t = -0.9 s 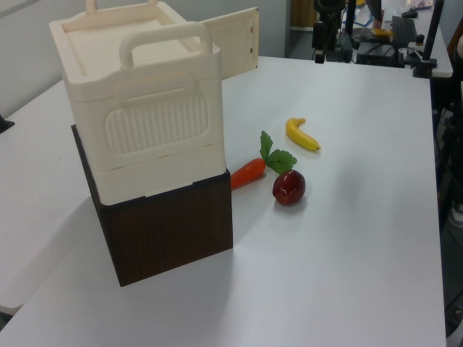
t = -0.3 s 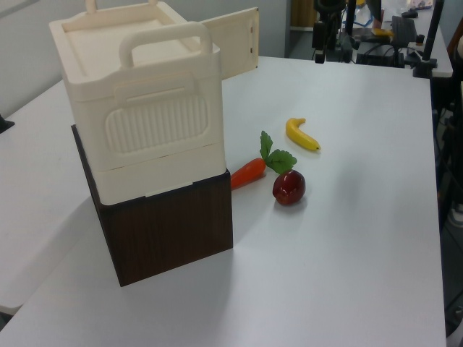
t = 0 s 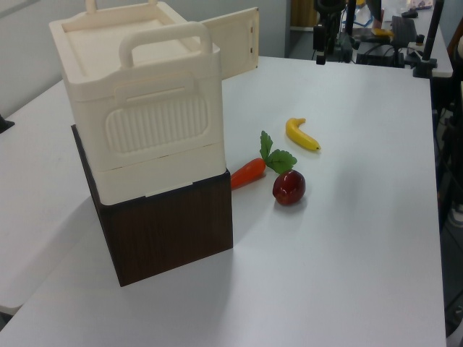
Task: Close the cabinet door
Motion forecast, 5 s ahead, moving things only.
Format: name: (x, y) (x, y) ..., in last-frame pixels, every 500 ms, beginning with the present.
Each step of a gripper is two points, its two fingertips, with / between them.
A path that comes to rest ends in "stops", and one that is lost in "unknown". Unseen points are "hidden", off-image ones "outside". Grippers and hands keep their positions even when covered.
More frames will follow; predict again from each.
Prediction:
cream cabinet door: (229, 45) (229, 45) (229, 45) (229, 45) (229, 45) (230, 46) (238, 56) (225, 75) hidden hidden hidden
gripper: (329, 55)/(321, 65) (325, 63)/(324, 63) (307, 35)/(307, 36) outside outside (225, 15)/(225, 15) (224, 27)/(224, 27) (217, 40)/(216, 40) (212, 50)/(212, 50) (237, 64)/(237, 64) (285, 69)/(285, 69)

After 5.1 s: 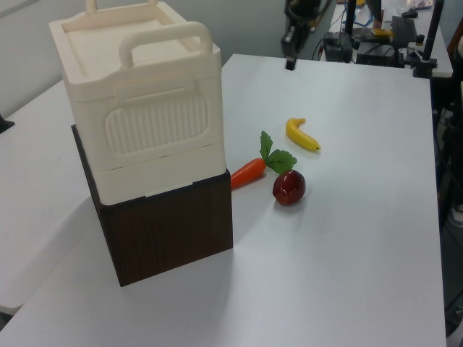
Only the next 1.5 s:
gripper: (291, 70)/(291, 70) (327, 75)/(327, 76) (337, 68)/(332, 77) (338, 54)/(328, 69)

